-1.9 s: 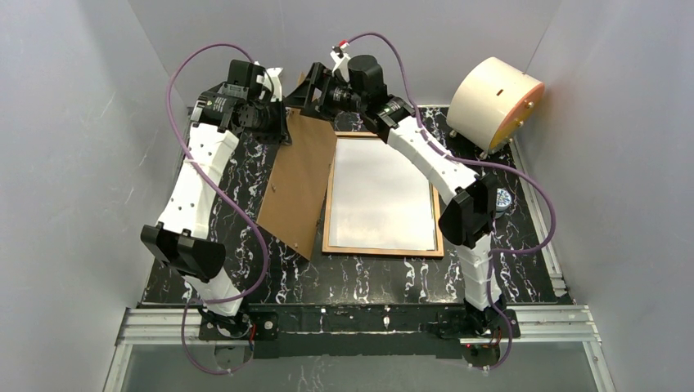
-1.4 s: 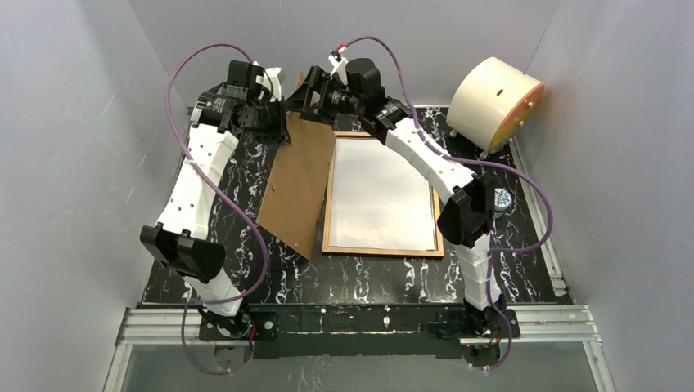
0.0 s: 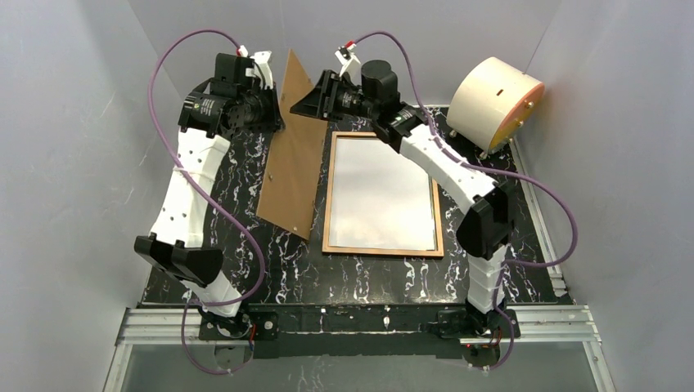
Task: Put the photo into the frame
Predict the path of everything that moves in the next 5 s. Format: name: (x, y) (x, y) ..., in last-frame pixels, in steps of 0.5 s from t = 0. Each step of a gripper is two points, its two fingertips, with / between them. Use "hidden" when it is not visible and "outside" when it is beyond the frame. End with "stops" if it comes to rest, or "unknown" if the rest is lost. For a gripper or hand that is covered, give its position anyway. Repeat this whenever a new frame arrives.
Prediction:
brown backing board: (294, 152) (315, 120) (349, 105) (364, 99) (365, 95) (367, 99) (367, 129) (376, 150) (384, 168) (386, 183) (385, 183)
robot's left gripper: (283, 125)/(285, 125) (296, 99)/(298, 99) (321, 76)/(322, 76) (328, 73)/(328, 73) (325, 67)/(325, 66) (325, 70)/(325, 69) (317, 121)/(325, 112) (311, 151)/(328, 139) (307, 178)/(323, 167) (316, 189)/(328, 181) (320, 191)/(328, 185)
robot's right gripper: (292, 108)/(301, 110) (362, 111)/(374, 123) (400, 120)/(407, 132) (421, 122)/(425, 134) (420, 120)/(423, 133) (420, 119)/(420, 120) (418, 130)/(418, 130) (420, 150)/(420, 150) (428, 167)/(428, 167) (425, 178)/(425, 178) (424, 178)/(424, 178)

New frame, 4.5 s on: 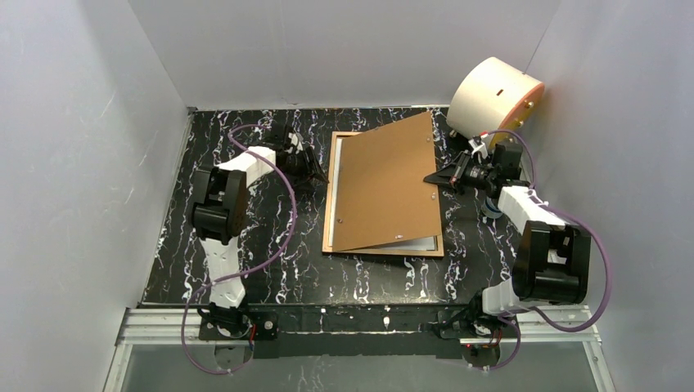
robot's right gripper: (425, 178)/(425, 178) (423, 178)/(423, 178) (422, 178)/(422, 178) (422, 179)/(422, 179) (421, 181)/(421, 181) (419, 180)/(424, 187) (422, 177)/(433, 187) (415, 184)/(425, 195) (419, 170)/(436, 184) (413, 181)/(432, 194) (422, 192)/(436, 201)

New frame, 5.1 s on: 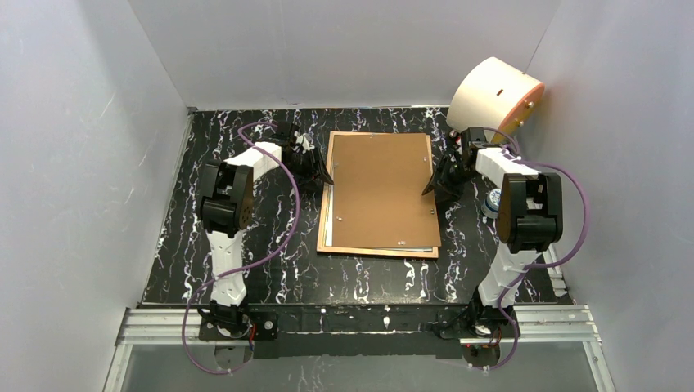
brown backing board: (383, 191) (379, 191) (376, 192) (374, 193) (374, 193) (373, 194) (370, 198) (370, 205) stops
wooden picture frame: (378, 193) (377, 193) (375, 193) (374, 193) (374, 193) (373, 194) (370, 198) (370, 205) stops
robot's left gripper: (319, 191)/(331, 184) (320, 191)/(330, 185) (320, 191)/(329, 186) (320, 191)/(330, 185) (320, 191)/(331, 184) (320, 192)/(325, 189) (315, 206)/(319, 203) (304, 199)/(322, 191) (311, 178)/(322, 173) stops
robot's right gripper: (424, 194)/(435, 201) (426, 200)/(431, 203) (421, 201)/(426, 204) (415, 197)/(427, 204) (417, 194)/(434, 203) (417, 196)/(430, 203) (414, 197)/(427, 204) (383, 152)/(395, 158) (346, 135)/(356, 137) (336, 141)/(348, 142) (340, 145)/(351, 145)

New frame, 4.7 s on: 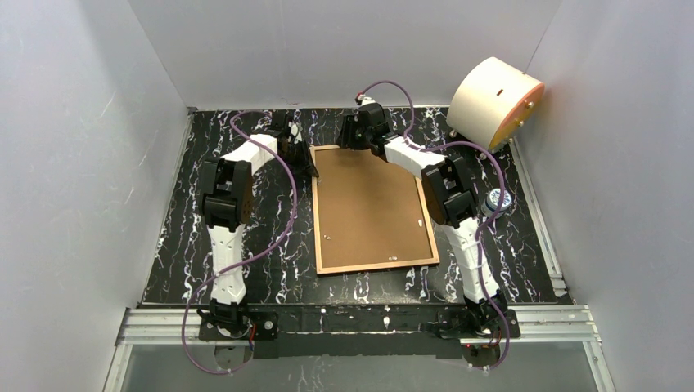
robot's left gripper: (312, 179)/(318, 176) (312, 179)/(321, 174) (311, 179)/(321, 174) (311, 179)/(321, 174) (307, 184)/(320, 178) (305, 212)/(315, 207) (309, 218)/(315, 215) stops
robot's right gripper: (338, 142)/(349, 142) (340, 145)/(351, 145) (343, 145)/(353, 145) (348, 143)/(357, 143) (341, 156)/(353, 157) (341, 212)/(350, 211) (329, 236)/(331, 235) (329, 239)/(333, 238) (328, 235)/(331, 235) (325, 237)/(327, 237) (322, 237)/(324, 237)

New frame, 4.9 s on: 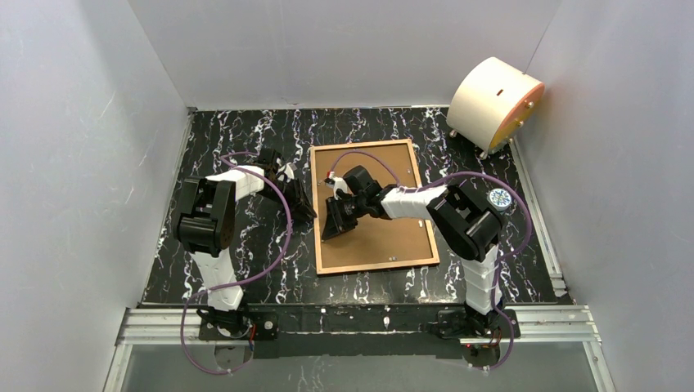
robot's left gripper: (310, 220)/(315, 216) (310, 220)/(315, 217) (309, 220)/(316, 216) (310, 216)/(318, 210) (313, 213)/(318, 209) (313, 213)/(318, 209) (314, 213)/(319, 210) (314, 213)/(319, 209) (313, 213)/(319, 209) (306, 205)/(317, 199) (288, 222)/(308, 212)
robot's right gripper: (323, 237)/(325, 237) (319, 238)/(323, 237) (325, 238)/(334, 234) (327, 188)/(336, 188) (321, 187)/(328, 188) (315, 182)/(322, 184) (313, 181)/(321, 183) (312, 179)/(319, 181) (313, 178)/(321, 181) (366, 142)/(379, 149) (409, 202)/(432, 214)

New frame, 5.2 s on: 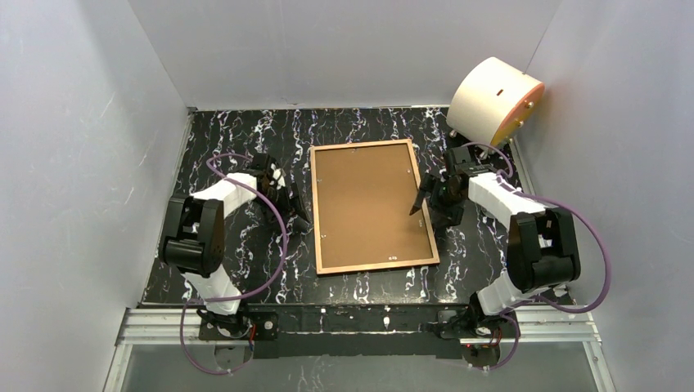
brown backing board: (370, 205) (363, 205) (357, 198) (346, 191) stops
wooden picture frame: (370, 205) (363, 205) (357, 198) (346, 191) stops
robot's left gripper: (289, 231)/(310, 221) (303, 225)/(319, 215) (301, 199)/(317, 191) (272, 197)/(294, 188) (264, 222)/(286, 208) (277, 232)/(293, 219) (278, 235)/(292, 225) (278, 236)/(292, 226) (278, 235)/(294, 224) (277, 234)/(295, 221) (277, 233)/(296, 219)
robot's right gripper: (412, 214)/(437, 225) (403, 229)/(424, 241) (385, 235)/(402, 244) (369, 219)/(389, 224) (344, 223)/(356, 224) (331, 243)/(340, 242) (328, 244)/(336, 243) (324, 248)/(332, 246) (322, 241)/(332, 237) (373, 173)/(393, 175) (391, 133)/(411, 136)

